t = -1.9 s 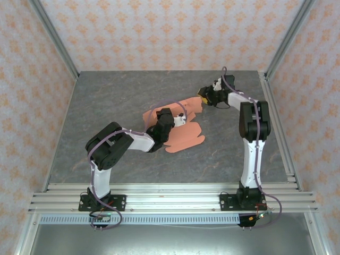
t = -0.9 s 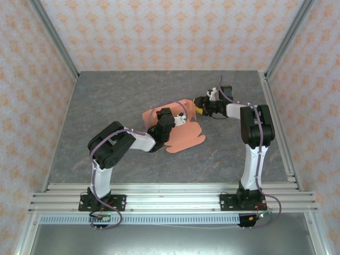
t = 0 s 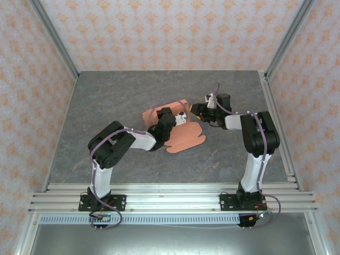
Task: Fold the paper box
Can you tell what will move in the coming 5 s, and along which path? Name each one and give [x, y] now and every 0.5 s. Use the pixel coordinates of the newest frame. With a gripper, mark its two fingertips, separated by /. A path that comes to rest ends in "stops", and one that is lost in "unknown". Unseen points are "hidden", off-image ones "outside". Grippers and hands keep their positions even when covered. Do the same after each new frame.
salmon-pink paper box: [175, 126] [174, 126] [175, 126] [175, 126] [176, 126] [176, 125] [179, 126] [182, 127] [182, 128] [180, 129] [179, 130]
robot's left gripper: [168, 108]/[168, 108] [167, 109]/[167, 109] [168, 110]/[168, 110] [169, 111]/[169, 111] [170, 111]/[170, 111] [170, 111]/[170, 111] [174, 113]/[174, 113] [178, 114]/[178, 114] [178, 112]/[178, 113] [169, 103]/[176, 112] [137, 97]/[154, 102]
robot's right gripper: [189, 110]/[192, 113] [188, 112]/[193, 114] [190, 113]/[195, 114] [188, 115]/[194, 116] [186, 115]/[191, 115] [187, 114]/[190, 114] [189, 117]/[194, 117] [192, 115]/[198, 115] [196, 115]/[197, 115] [190, 114]/[191, 114] [191, 116]/[192, 116]

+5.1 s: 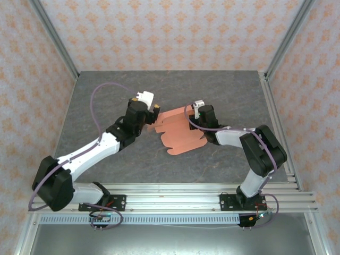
robot's left gripper: [138, 100]/[154, 105] [140, 110]/[156, 116] [143, 113]/[158, 118] [144, 112]/[160, 115] [140, 124]/[149, 122] [153, 132]/[159, 130] [156, 129]/[163, 127] [161, 127]/[167, 126] [161, 128]/[169, 127] [149, 131]/[159, 131] [126, 126]/[132, 125]

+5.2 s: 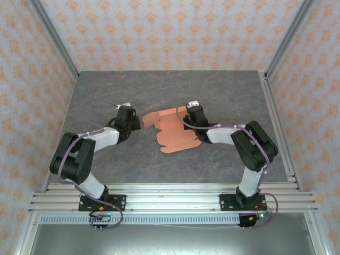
robot's left gripper: [131, 121]/[135, 120] [144, 118]/[147, 117] [151, 119]/[154, 119] [154, 120]/[160, 122] [153, 124]/[160, 126] [152, 126]/[158, 128] [153, 121]/[160, 124] [154, 119]/[162, 122] [154, 117]/[154, 117] stops

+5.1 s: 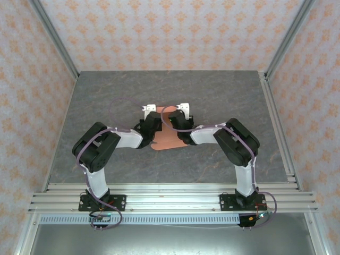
salmon-pink paper box: [168, 128] [169, 127] [169, 126] [170, 128] [171, 134] [175, 134] [174, 131] [174, 128] stops
robot's left gripper: [152, 117]/[153, 117] [151, 117]/[151, 117] [146, 117]/[155, 115] [141, 117]/[157, 115] [116, 113]/[135, 108] [117, 116]/[136, 111] [122, 119]/[140, 114] [128, 111]/[138, 108] [142, 106]/[147, 105] [149, 113]/[152, 113] [150, 115]/[151, 115]
robot's right gripper: [183, 116]/[183, 116] [182, 116]/[183, 116] [184, 117]/[184, 117] [185, 116]/[186, 116] [184, 127]/[184, 127] [187, 130]/[187, 130] [182, 124]/[189, 120] [173, 108]/[189, 100] [192, 98]/[207, 95] [213, 144]/[220, 145] [191, 152]/[197, 153]

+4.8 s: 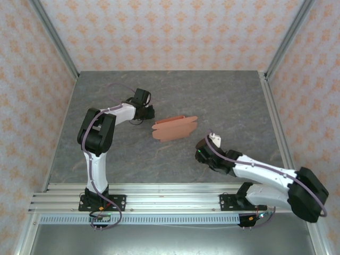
robot's left gripper: [150, 115]/[152, 115] [150, 116]/[152, 115] [153, 124]/[155, 124] [158, 139]/[159, 138] [164, 143]/[165, 142] [137, 117]/[141, 116] [148, 118]/[150, 118] [153, 122]/[153, 122] [153, 136]/[153, 136] [129, 119]/[142, 116] [140, 104]/[157, 112]
robot's right gripper: [200, 152]/[205, 153] [183, 145]/[188, 147] [187, 137]/[192, 139] [188, 122]/[193, 124] [182, 112]/[187, 113] [204, 116]/[209, 117] [201, 143]/[204, 144] [191, 136]/[194, 137] [193, 127]/[196, 129] [204, 122]/[210, 124] [190, 105]/[207, 104]

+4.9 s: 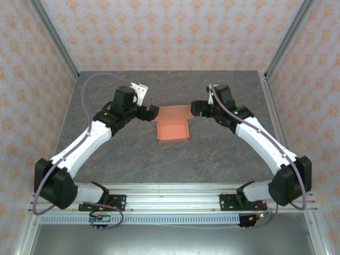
salmon-pink paper box: [173, 123] [173, 123] [172, 124] [171, 124] [171, 122] [173, 121] [171, 122] [168, 124] [166, 125] [166, 126] [171, 124]
robot's left gripper: [137, 100]/[155, 107] [138, 111]/[154, 118] [147, 114]/[157, 117] [153, 115]/[159, 117] [155, 116]/[158, 116] [159, 116]/[159, 116] [159, 117]/[159, 117] [156, 118]/[156, 118] [154, 119]/[154, 119] [154, 120]/[154, 120] [162, 115]/[162, 115]
robot's right gripper: [195, 106]/[211, 107] [181, 111]/[197, 107] [180, 113]/[193, 112] [181, 115]/[193, 115] [185, 116]/[192, 116] [186, 116]/[188, 117] [186, 120]/[187, 120] [183, 122]/[184, 122] [180, 124]/[181, 124] [180, 125]/[181, 125] [188, 122]/[188, 122]

